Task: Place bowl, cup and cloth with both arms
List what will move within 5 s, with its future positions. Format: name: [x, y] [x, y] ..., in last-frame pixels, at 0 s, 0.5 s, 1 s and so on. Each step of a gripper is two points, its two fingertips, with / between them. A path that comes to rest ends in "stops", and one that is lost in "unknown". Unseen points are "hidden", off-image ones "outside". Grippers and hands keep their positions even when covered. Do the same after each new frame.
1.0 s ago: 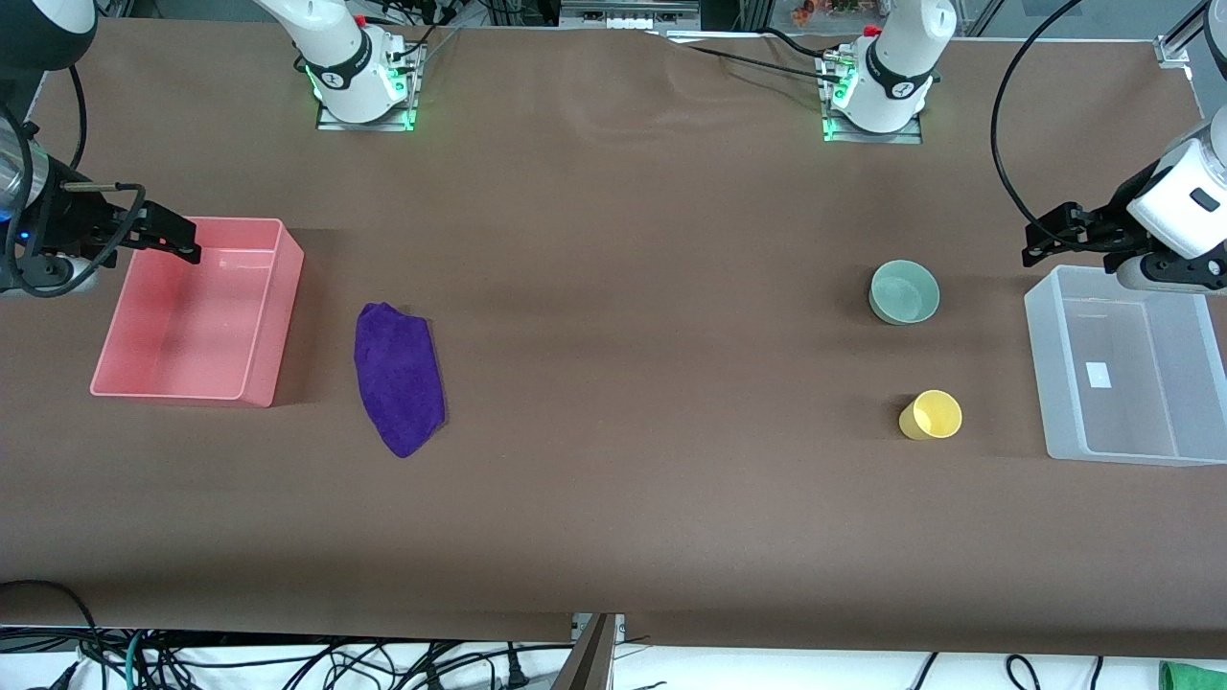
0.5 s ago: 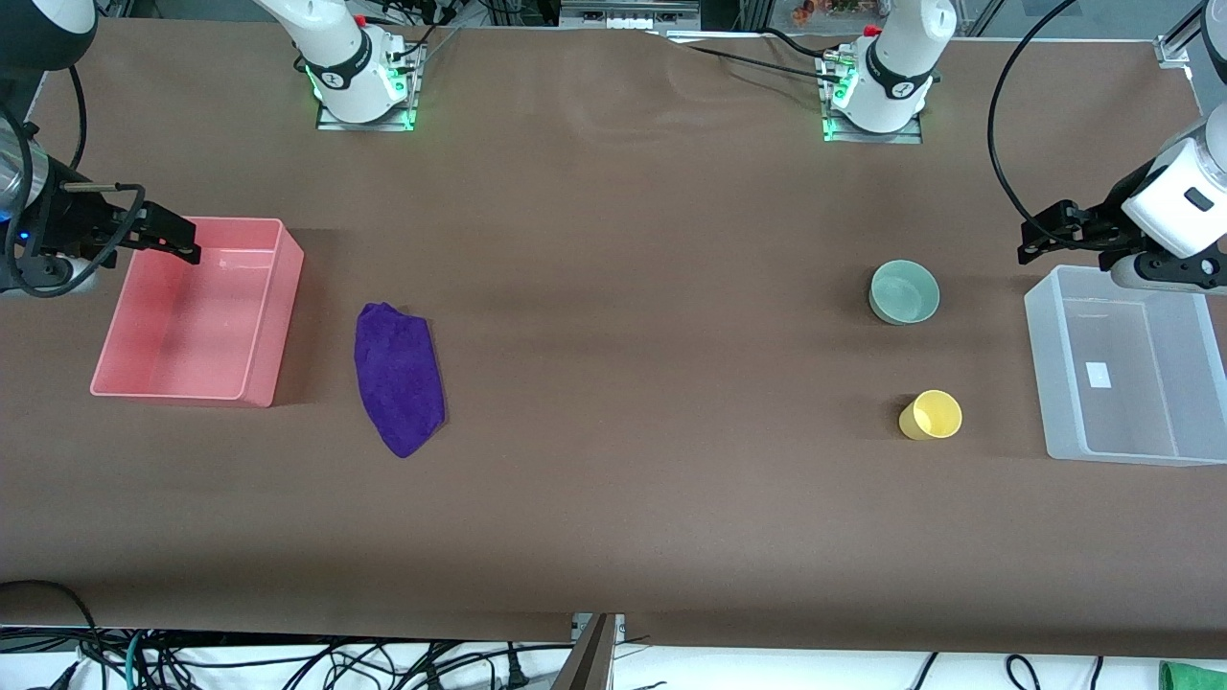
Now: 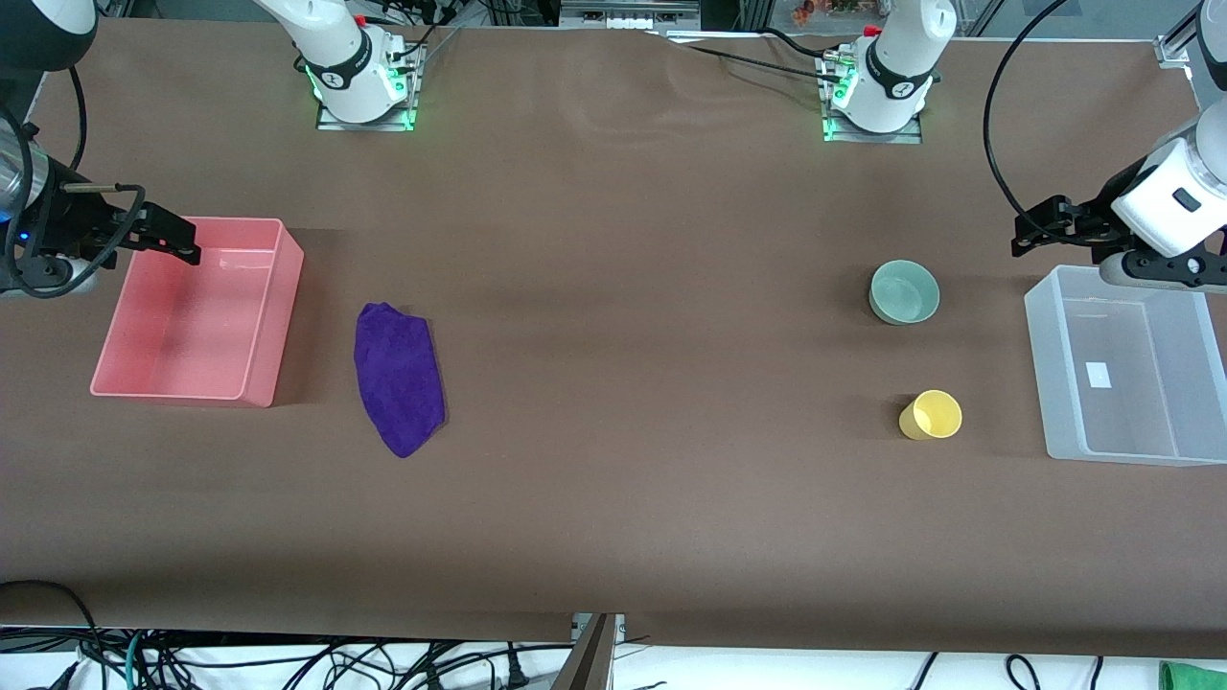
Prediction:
purple cloth: [399, 378] [399, 378] [399, 378] [399, 378] [399, 378] [400, 380] [395, 386] [349, 379] [179, 313] [146, 270] [189, 286]
green bowl: [903, 293] [903, 293] [903, 293] [903, 293] [903, 293] [902, 294] [937, 298] [1080, 297] [1140, 338] [1116, 361] [1118, 368]
robot's left gripper: [1018, 249]/[1091, 255] [1009, 248]/[1081, 254] [997, 243]/[1060, 251] [969, 274]/[1022, 284] [915, 280]/[961, 291] [906, 296]/[921, 300] [942, 307]/[944, 308] [1107, 311]/[1109, 312] [1163, 356]/[1165, 357] [1141, 370]/[1155, 377] [1155, 379]/[1213, 408]
robot's right gripper: [116, 261]/[193, 257] [116, 262]/[193, 258] [117, 267]/[195, 264] [220, 313]/[286, 309] [310, 339]/[363, 335] [367, 335]/[415, 335] [387, 339]/[402, 339] [331, 340]/[337, 340] [144, 266]/[151, 266] [115, 231]/[122, 231] [119, 237]/[149, 236]

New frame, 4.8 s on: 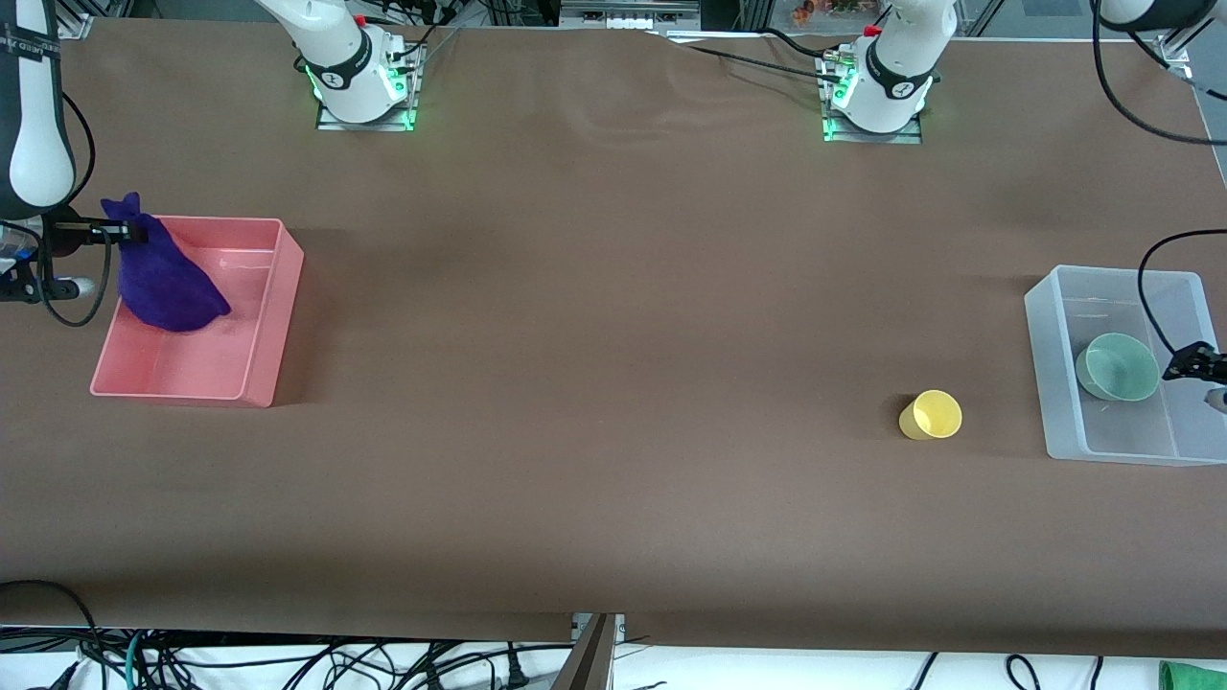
purple cloth: [165, 276] [213, 295] stops
yellow cup: [930, 416] [930, 416] [930, 416] [960, 404] [1038, 372] [1127, 346] [1145, 350] [1129, 358] stops
robot's left gripper: [1168, 375]/[1207, 395] [1089, 395]/[1146, 421] [949, 414]/[998, 432] [943, 414]/[958, 420] [997, 397]/[999, 398] [1157, 345]/[1159, 346] [1170, 354]/[1172, 355] [1179, 357]/[1222, 373] [1144, 329]/[1222, 341] [1085, 307]/[1160, 308] [1033, 266]/[1106, 267]
robot's right gripper: [129, 235]/[142, 235] [106, 247]/[160, 241] [149, 261]/[222, 247] [120, 262]/[196, 254] [80, 260]/[157, 257] [97, 260]/[174, 259] stops

